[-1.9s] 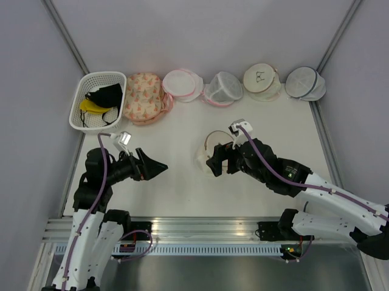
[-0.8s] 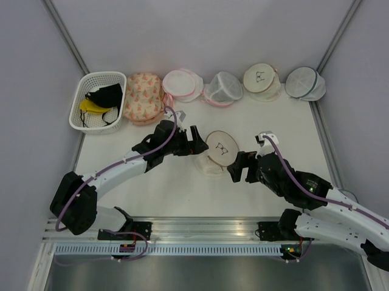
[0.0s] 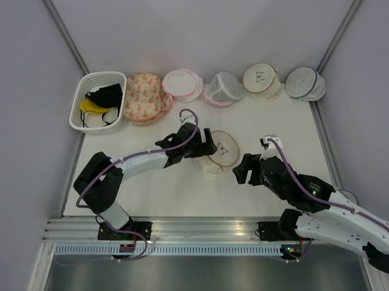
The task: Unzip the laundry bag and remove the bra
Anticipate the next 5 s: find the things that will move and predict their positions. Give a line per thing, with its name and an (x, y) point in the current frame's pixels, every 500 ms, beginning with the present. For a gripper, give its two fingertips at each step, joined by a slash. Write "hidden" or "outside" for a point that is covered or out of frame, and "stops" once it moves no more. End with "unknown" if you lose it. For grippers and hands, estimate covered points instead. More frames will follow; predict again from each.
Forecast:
cream mesh laundry bag with tan zipper: (217, 153) (217, 153) (211, 156) (207, 160) (205, 162) (205, 163) (205, 164) (207, 162) (226, 164) (213, 169) (213, 167)
robot's left gripper: (199, 152)/(216, 149) (206, 151)/(218, 149) (208, 152)/(208, 152) (200, 156)/(200, 156) (199, 157)/(199, 157) (200, 157)/(200, 157) (199, 160)/(199, 160) (197, 163)/(197, 163) (195, 142)/(212, 141) (188, 170)/(202, 163) (206, 168)/(206, 168)
robot's right gripper: (233, 169)/(251, 167) (235, 170)/(245, 169) (231, 171)/(246, 170) (213, 178)/(224, 176) (206, 181)/(216, 178) (210, 178)/(219, 176) (216, 176)/(216, 176) (233, 175)/(233, 175) (240, 172)/(240, 172) (204, 183)/(204, 183) (200, 184)/(200, 184)

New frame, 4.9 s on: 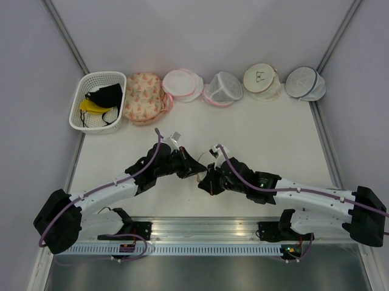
cream mesh laundry bag with tan zipper: (214, 168) (208, 164) (211, 157) (215, 159) (211, 163) (208, 163) (208, 160) (208, 165) (206, 169) (205, 169) (210, 172)
robot's left gripper: (206, 169)/(206, 168) (200, 161)/(200, 161) (202, 152)/(202, 152) (189, 149)/(202, 145) (201, 172)/(209, 168) (203, 168)/(203, 168) (208, 157)/(208, 157) (186, 158)/(203, 154) (194, 175)/(205, 170) (202, 170)/(202, 170) (195, 171)/(202, 168)
robot's right gripper: (200, 184)/(200, 184) (216, 181)/(216, 181) (229, 174)/(229, 174) (222, 178)/(222, 178) (200, 181)/(200, 181) (214, 179)/(214, 179) (229, 174)/(229, 174) (222, 178)/(222, 178) (197, 184)/(197, 184) (208, 179)/(208, 179) (227, 178)/(227, 178)

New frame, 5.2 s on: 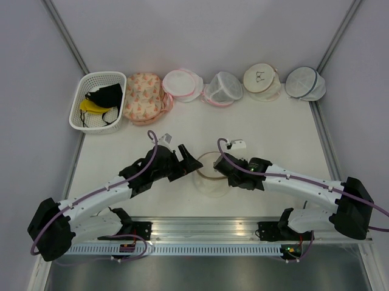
cream mesh laundry bag with tan zipper: (212, 174) (218, 174) (220, 172) (220, 171) (218, 167) (214, 173) (210, 173) (215, 182) (216, 182) stops
robot's left gripper: (187, 172)/(201, 164) (189, 181)/(203, 175) (197, 179)/(207, 174) (208, 176)/(208, 176) (204, 171)/(204, 171) (200, 171)/(200, 171) (189, 177)/(189, 177) (187, 184)/(187, 184) stops
robot's right gripper: (235, 178)/(235, 178) (241, 180)/(241, 180) (241, 185)/(241, 185) (238, 187)/(239, 187) (217, 168)/(237, 165) (201, 160)/(221, 157) (238, 171)/(259, 172) (212, 175)/(224, 174) (202, 178)/(207, 177) (204, 178)/(206, 177) (205, 178)/(220, 176)

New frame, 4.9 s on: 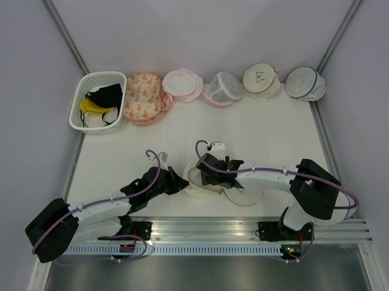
cream mesh laundry bag with tan zipper: (219, 183) (218, 183) (214, 182) (211, 186) (203, 187) (202, 183) (204, 183) (204, 184) (204, 184) (204, 184) (206, 191)
white bra: (202, 180) (201, 180) (199, 180) (199, 183) (198, 184) (200, 182) (202, 182) (202, 183) (202, 183) (202, 183) (205, 190)
robot's right gripper: (206, 178)/(221, 175) (202, 178)/(212, 176) (202, 178)/(202, 178) (193, 185)/(193, 185) (192, 197)/(192, 197) (191, 189)/(196, 182) (195, 178)/(205, 174) (200, 174)/(209, 172) (202, 176)/(205, 175) (202, 178)/(202, 178) (190, 183)/(190, 183)

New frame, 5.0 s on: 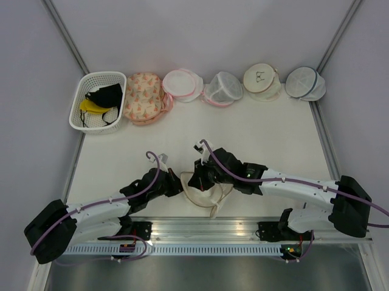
cream mesh laundry bag with tan zipper: (206, 192) (205, 180) (215, 184) (220, 187) (220, 189) (220, 188) (216, 188) (209, 185) (199, 176) (198, 171) (208, 174)
white bra: (205, 190) (201, 178) (202, 181) (202, 183) (202, 184) (202, 184) (201, 183) (203, 179) (200, 170) (198, 166) (207, 170)
robot's left gripper: (188, 185)/(188, 185) (186, 184)/(186, 184) (186, 184)/(186, 184) (186, 184)/(186, 184) (186, 184)/(186, 184) (185, 184)/(186, 184) (173, 182)/(187, 176) (170, 181)/(184, 174) (170, 182)/(184, 175) (170, 171)/(178, 165) (158, 170)/(168, 159)
robot's right gripper: (189, 184)/(189, 184) (180, 180)/(180, 180) (192, 173)/(192, 173) (203, 182)/(207, 180) (198, 183)/(208, 178) (199, 179)/(199, 179) (196, 178)/(196, 178) (199, 169)/(199, 169) (208, 159)/(208, 159) (212, 155)/(212, 155) (215, 161)/(215, 161)

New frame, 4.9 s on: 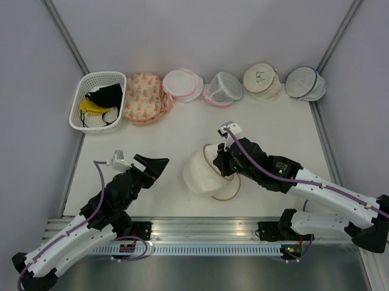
cream mesh laundry bag with tan zipper: (209, 173) (200, 183) (196, 188) (196, 189) (206, 188) (212, 189) (217, 194) (230, 199) stops
white bra: (207, 169) (201, 180) (198, 186) (198, 186) (207, 179) (211, 171) (207, 159) (196, 118) (164, 111) (140, 122) (138, 119)
robot's left gripper: (159, 169)/(168, 159) (175, 166)/(188, 159) (185, 162)/(200, 160) (185, 166)/(196, 167) (187, 169)/(196, 170) (189, 171)/(193, 171) (188, 174)/(190, 175) (182, 178)/(189, 178) (169, 177)/(186, 177) (160, 181)/(177, 179) (142, 166)/(158, 161)
robot's right gripper: (214, 161)/(214, 161) (207, 173)/(207, 173) (202, 178)/(202, 178) (203, 178)/(203, 178) (204, 174)/(204, 174) (208, 160)/(208, 160) (212, 142)/(212, 142) (204, 107)/(204, 107) (168, 96)/(168, 96) (141, 104)/(141, 104) (144, 114)/(144, 114)

